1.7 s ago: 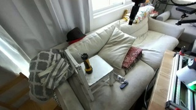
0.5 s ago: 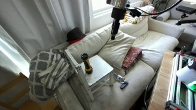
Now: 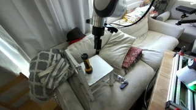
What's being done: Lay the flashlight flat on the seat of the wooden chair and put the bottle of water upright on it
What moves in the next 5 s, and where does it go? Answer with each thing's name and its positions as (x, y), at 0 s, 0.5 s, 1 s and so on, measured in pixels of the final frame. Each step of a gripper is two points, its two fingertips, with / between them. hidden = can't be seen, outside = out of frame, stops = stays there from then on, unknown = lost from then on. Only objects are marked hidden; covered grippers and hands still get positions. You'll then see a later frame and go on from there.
gripper: (96, 49)/(98, 54) (94, 49)/(96, 54) (93, 56)/(94, 62) (92, 58)/(92, 65) (90, 58)/(88, 65) (90, 57)/(87, 64) (88, 57)/(84, 64) (87, 57)/(83, 64) (86, 60)/(84, 63) (86, 60)/(83, 63) (88, 63)/(85, 66)

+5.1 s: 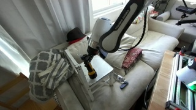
gripper: (88, 63)/(86, 66) (89, 64)/(87, 67) (88, 64)/(85, 67) (90, 64)/(86, 67) (91, 65)/(87, 68) (92, 66)/(88, 68) (95, 65)/(87, 68) (99, 56)/(91, 59) (108, 53)/(101, 58) (109, 53)/(103, 58) (110, 53)/(103, 58)

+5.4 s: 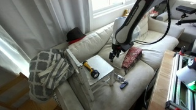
clear plastic water bottle: (119, 78) (119, 78) (119, 78) (119, 78) (119, 78) (119, 78) (119, 78) (119, 78) (119, 77) (119, 75) (119, 72)
gripper: (117, 57)/(112, 62) (126, 67)/(122, 71) (125, 70)/(121, 74) (124, 74)/(120, 77) (122, 76)/(118, 81) (123, 74)/(119, 80) (121, 75)/(117, 80) (120, 77)/(117, 80) (119, 77)/(117, 79) (119, 75)/(116, 77) (120, 72)/(116, 73)

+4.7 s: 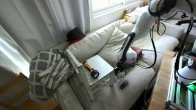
clear plastic water bottle: (119, 74) (119, 72) (119, 71) (118, 66) (118, 62) (116, 59) (114, 55) (113, 51) (111, 52) (109, 53) (106, 56)
gripper: (119, 75)/(116, 75) (120, 73)/(116, 74) (119, 72)/(115, 72) (120, 66)/(116, 66) (120, 65)/(117, 64) (119, 64)/(115, 63) (115, 58)/(111, 55) (114, 54)/(110, 51) (113, 55)/(109, 52) (110, 56)/(106, 53) (108, 59)/(104, 56)

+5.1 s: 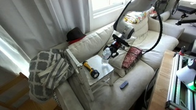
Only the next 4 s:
gripper: (108, 60)/(103, 56) (105, 62)/(101, 59) (105, 61)/(100, 57) (108, 60)/(102, 54) (113, 54)/(107, 49) (119, 47)/(111, 41) (127, 41)/(120, 37) (132, 34)/(128, 31) (133, 31)/(130, 28)

